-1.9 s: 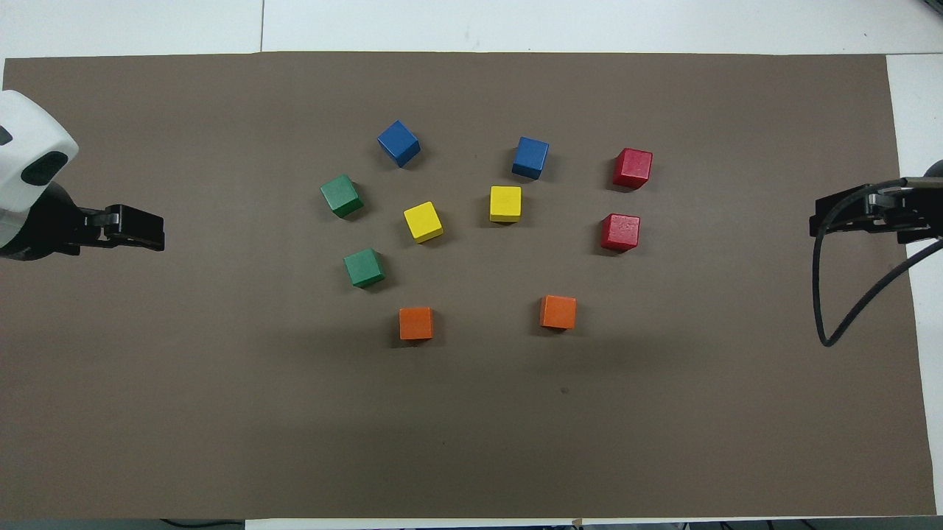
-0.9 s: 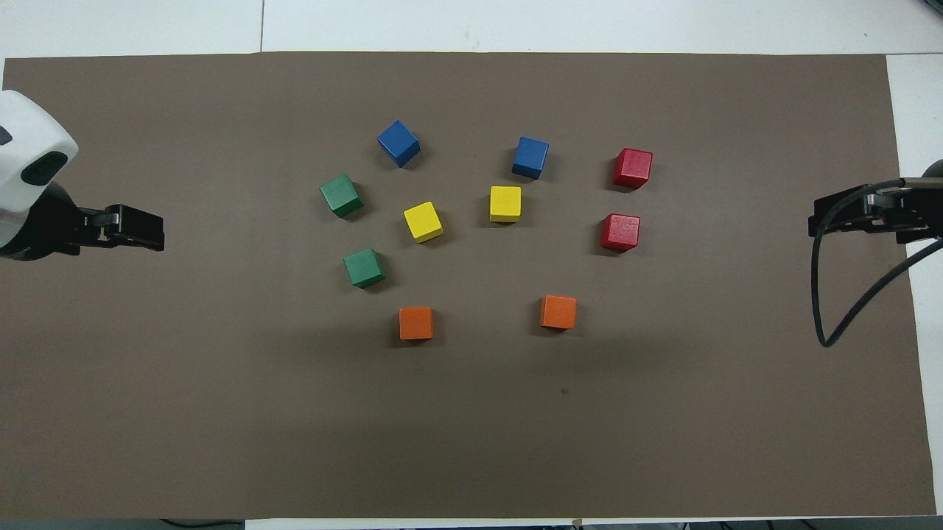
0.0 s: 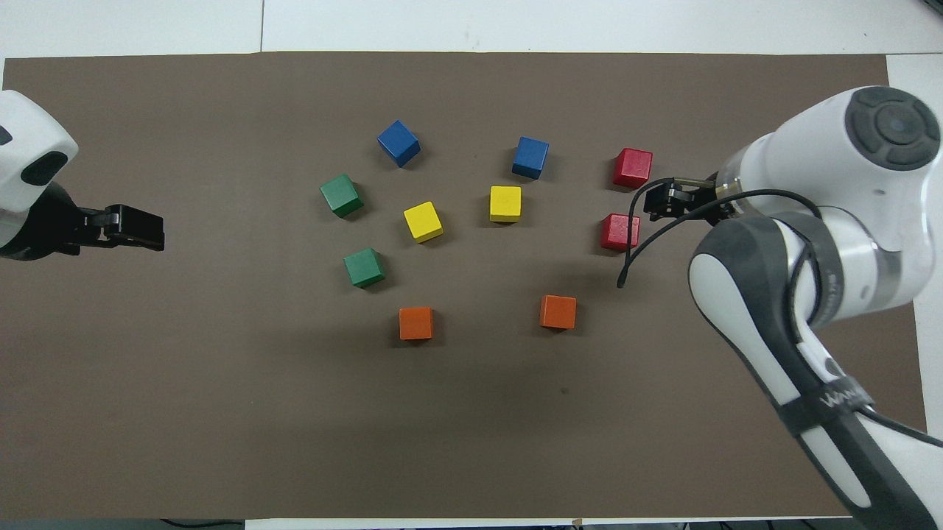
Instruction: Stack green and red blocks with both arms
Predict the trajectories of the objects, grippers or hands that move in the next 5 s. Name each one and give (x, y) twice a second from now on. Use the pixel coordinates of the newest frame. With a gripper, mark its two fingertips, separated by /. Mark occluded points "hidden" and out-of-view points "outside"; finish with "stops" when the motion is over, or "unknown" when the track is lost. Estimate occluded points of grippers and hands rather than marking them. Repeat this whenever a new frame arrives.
green block: (364, 268) (364, 268) (364, 268) (364, 268) (364, 268) (364, 268) (363, 268) (323, 251) (202, 229) (185, 227) (192, 235)
red block: (620, 233) (620, 233) (620, 233) (620, 233) (620, 233) (634, 231) (725, 225) (754, 237) (744, 236) stops
robot's left gripper: (155, 240)/(75, 245) (157, 240)/(78, 244) (221, 230)/(145, 236) (343, 218)/(282, 230) (384, 241)/(332, 255) (389, 252)/(341, 272) (385, 257)/(345, 277) (341, 243)/(312, 255) (212, 228)/(178, 228) (199, 227)/(167, 228) (206, 234)/(176, 236)
robot's right gripper: (715, 226)/(655, 213) (659, 220)/(607, 204) (646, 229)/(595, 218) (649, 236)/(598, 225) (642, 238)/(602, 229) (639, 236)/(610, 230) (757, 226)/(723, 229) (772, 237)/(741, 241) (761, 233)/(731, 237) (760, 232)/(730, 237) (770, 227)/(726, 233)

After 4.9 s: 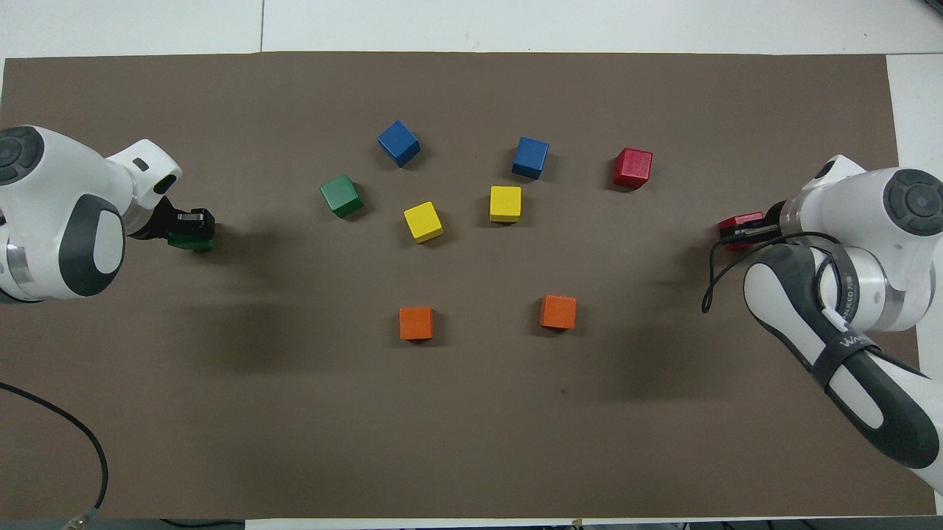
green block: (342, 196) (342, 196) (342, 196) (342, 196) (342, 196) (342, 196) (336, 195) (273, 186) (201, 209) (168, 226) (173, 232)
red block: (632, 168) (632, 168) (632, 168) (632, 168) hidden hidden hidden hidden hidden hidden (766, 228)
robot's left gripper: (206, 231)/(175, 233) (208, 237)/(176, 240) (225, 186)/(170, 196) (350, 164)/(300, 188) (349, 159)/(304, 184) (357, 175)/(313, 198) (350, 185)/(324, 199) (284, 173)/(252, 184) (173, 203)/(139, 203) (193, 222)/(162, 222) (192, 225)/(160, 225)
robot's right gripper: (766, 229)/(727, 234) (768, 194)/(708, 199) (699, 170)/(643, 165) (673, 158)/(620, 152) (667, 150)/(615, 144) (654, 157)/(604, 151) (651, 165)/(606, 160) (644, 173)/(616, 170) (680, 176)/(650, 178) (768, 213)/(738, 222) (773, 225)/(744, 235)

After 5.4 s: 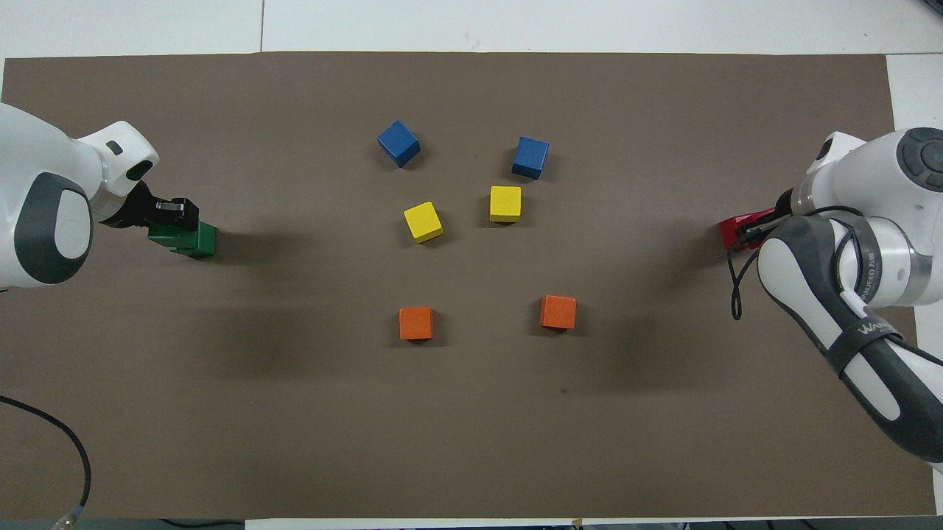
robot's left gripper: (190, 222)/(159, 222) (192, 225)/(161, 225) (191, 228)/(152, 228) (191, 225)/(136, 225) (139, 239)/(73, 239) (107, 266)/(32, 265) (125, 248)/(48, 245) (135, 240)/(58, 245) (113, 255)/(34, 261) (118, 248)/(38, 252) (118, 247)/(38, 252)
robot's right gripper: (773, 224)/(744, 234) (773, 222)/(744, 231) (770, 224)/(740, 232) (772, 223)/(740, 231) (783, 220)/(731, 232) (826, 203)/(766, 216) (886, 217)/(814, 231) (927, 244)/(848, 255) (921, 242)/(838, 251) (922, 258)/(840, 266) (931, 237)/(847, 244)

